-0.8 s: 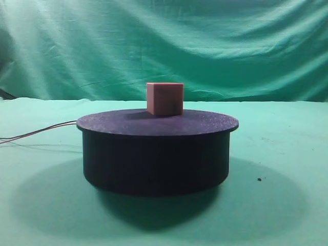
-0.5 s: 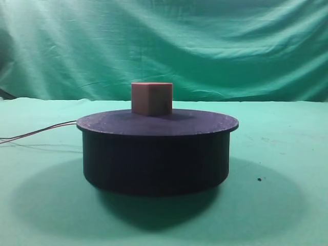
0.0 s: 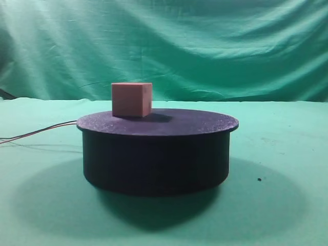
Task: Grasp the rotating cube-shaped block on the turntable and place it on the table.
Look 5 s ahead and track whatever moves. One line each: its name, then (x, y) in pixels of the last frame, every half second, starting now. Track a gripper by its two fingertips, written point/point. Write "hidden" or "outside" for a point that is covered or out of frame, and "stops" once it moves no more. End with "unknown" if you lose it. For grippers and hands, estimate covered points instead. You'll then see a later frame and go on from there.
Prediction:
pink cube block: (132, 99) (123, 102) (137, 104) (152, 106) (175, 106) (190, 103) (206, 65) (266, 78) (307, 133) (305, 148) (305, 148)
robot gripper: outside outside outside outside (228, 37)/(246, 44) (186, 67)/(232, 77) (182, 59)/(228, 64) (252, 81)/(282, 79) (280, 120)/(326, 118) outside outside

